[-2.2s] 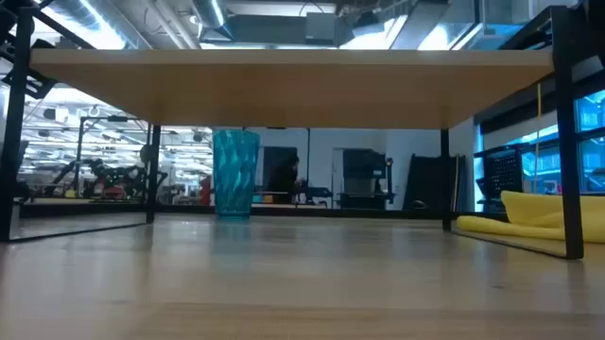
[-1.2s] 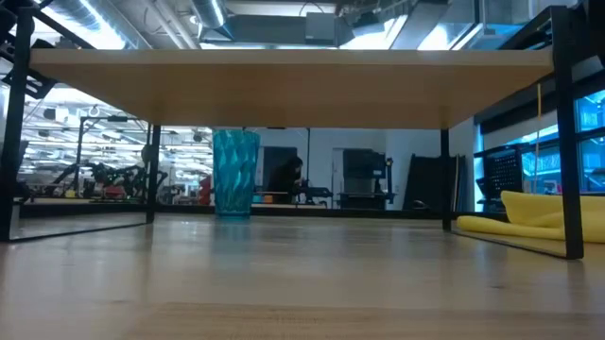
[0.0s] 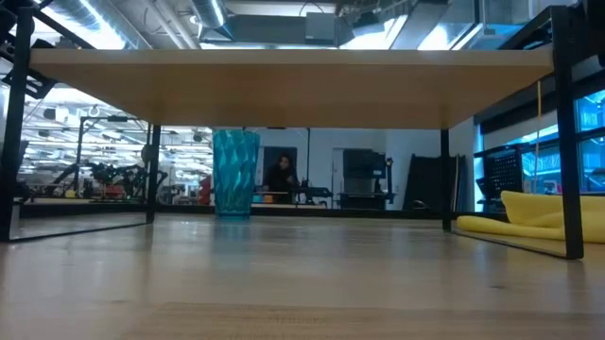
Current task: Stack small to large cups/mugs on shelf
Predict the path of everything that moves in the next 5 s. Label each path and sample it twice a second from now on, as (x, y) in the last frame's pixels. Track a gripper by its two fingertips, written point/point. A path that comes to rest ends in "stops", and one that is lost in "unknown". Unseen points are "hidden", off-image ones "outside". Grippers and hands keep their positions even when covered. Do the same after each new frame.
right gripper: outside outside outside (360, 22)/(369, 22) (322, 23)/(330, 22) (348, 39)/(356, 37) outside outside (329, 53)/(338, 52) (315, 72)/(326, 72) (311, 62)/(321, 62)

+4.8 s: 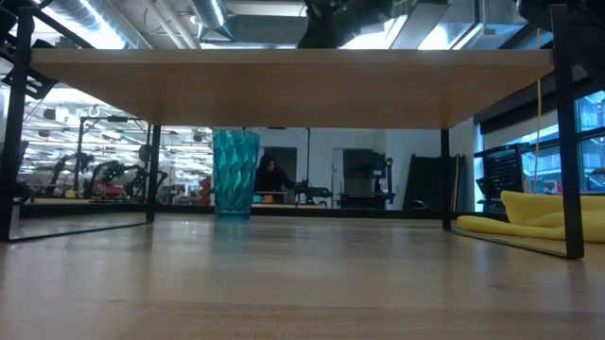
left gripper: (42, 97)/(56, 82) (42, 96)/(56, 81) (46, 98)/(59, 83) (62, 69)/(80, 60) (66, 59)/(85, 52) (66, 60)/(85, 53) (68, 62)/(87, 54) (68, 62)/(87, 55) (69, 64)/(88, 56) (70, 67)/(89, 60) (72, 70)/(91, 62)
right gripper: (310, 72)/(321, 72) (313, 46)/(321, 46) (354, 28)/(365, 26) outside outside outside outside outside outside outside outside

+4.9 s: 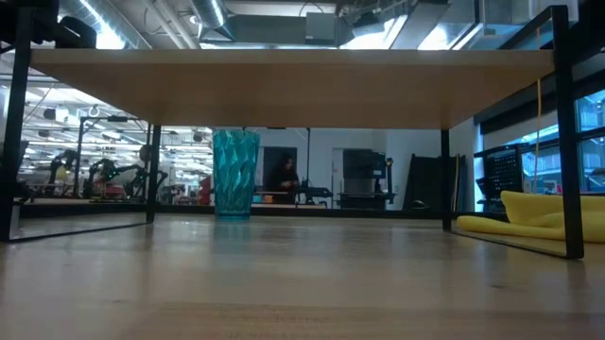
pink mug: hidden (490, 4) (415, 15) (406, 25) (405, 33) (400, 38) stops
left gripper: (72, 70)/(91, 62) (72, 70)/(91, 62) (72, 70)/(91, 62) (72, 70)/(91, 62) (72, 70)/(91, 62) (72, 66)/(91, 59) (62, 51)/(79, 47) (68, 80)/(85, 69) (74, 96)/(90, 83) (72, 108)/(90, 93) (52, 116)/(78, 95)
right gripper: outside outside outside (362, 19)/(374, 17) (364, 31)/(376, 28) (364, 39)/(386, 35) (368, 29)/(396, 27) (369, 26)/(397, 25) (369, 28)/(397, 26) (369, 31)/(397, 29) (369, 38)/(400, 36)

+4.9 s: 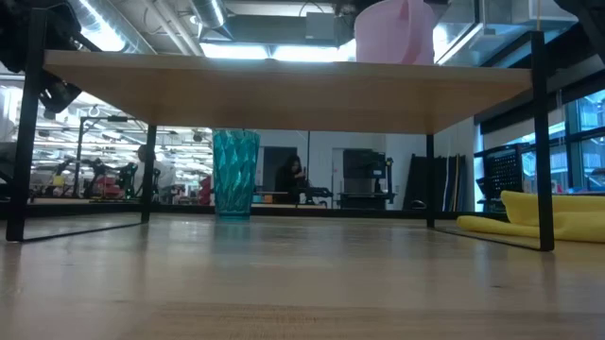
pink mug: (395, 39) (395, 39) (395, 39) (395, 39) (390, 30) (387, 25) stops
left gripper: (54, 113)/(79, 93) (45, 126)/(74, 106) (45, 127)/(74, 108) (44, 128)/(74, 108) (44, 129)/(73, 108) (51, 103)/(78, 86) (67, 39)/(86, 31) (118, 16)/(131, 17) (158, 42)/(172, 43) (162, 77)/(184, 77) (157, 93)/(187, 93)
right gripper: (369, 36)/(399, 34) (372, 45)/(405, 43) (378, 68)/(414, 68) (378, 76)/(414, 76) (379, 71)/(415, 71) (379, 58)/(414, 58) (378, 42)/(412, 42) outside outside outside outside

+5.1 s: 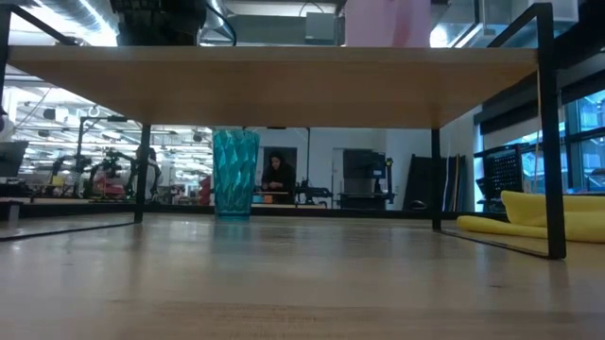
teal textured tumbler: (235, 174) (235, 174) (235, 174) (235, 174) (235, 174) (235, 174) (235, 174) (235, 174) (235, 164) (233, 118) (220, 66)
left gripper: (156, 94)/(187, 94) (149, 93)/(180, 93) (163, 80)/(191, 80) (190, 84)/(216, 84) (212, 88)/(236, 88) (214, 94)/(236, 94) (218, 115)/(233, 113) (222, 140)/(229, 137) (221, 134)/(227, 132) (222, 98)/(228, 96) outside

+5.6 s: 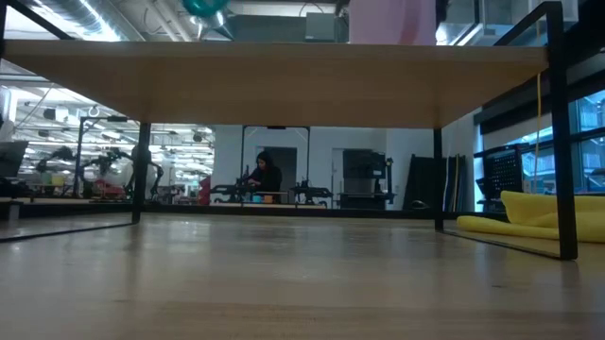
teal textured tumbler: (204, 3) (147, 11) (144, 8) (134, 12) (128, 15) (128, 15) (128, 15) (131, 15) (134, 15) (138, 16) (142, 16)
right gripper: outside outside outside outside outside outside (323, 42)/(337, 43) (266, 32)/(286, 36) (227, 22)/(248, 28) (195, 13)/(215, 19) (163, 3)/(181, 11)

